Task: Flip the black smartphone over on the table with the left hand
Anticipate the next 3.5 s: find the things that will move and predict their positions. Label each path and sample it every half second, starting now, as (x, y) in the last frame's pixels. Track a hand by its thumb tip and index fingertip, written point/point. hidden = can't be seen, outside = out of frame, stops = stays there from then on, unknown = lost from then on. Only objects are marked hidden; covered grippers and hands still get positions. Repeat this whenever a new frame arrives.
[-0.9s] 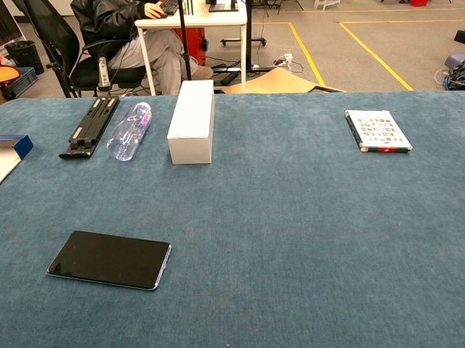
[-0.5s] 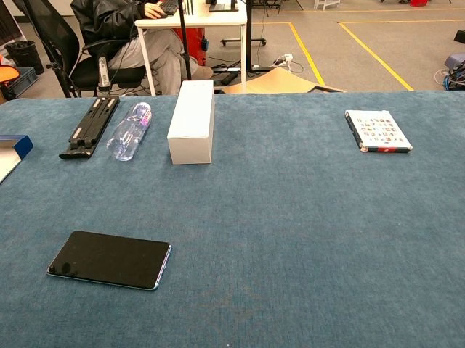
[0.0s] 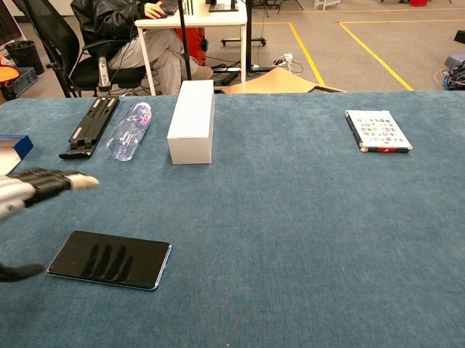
black smartphone with teal back: (111, 260) (111, 260) (111, 260) (118, 253) (110, 251) (104, 248) (115, 224) (126, 212)
left robot hand: (43, 268)/(98, 183) (91, 291)/(142, 215) (102, 287)/(150, 214) (114, 279)/(155, 222) (103, 269)/(145, 234) (94, 255)/(136, 243) (110, 211)/(146, 209) (127, 176)/(159, 151)

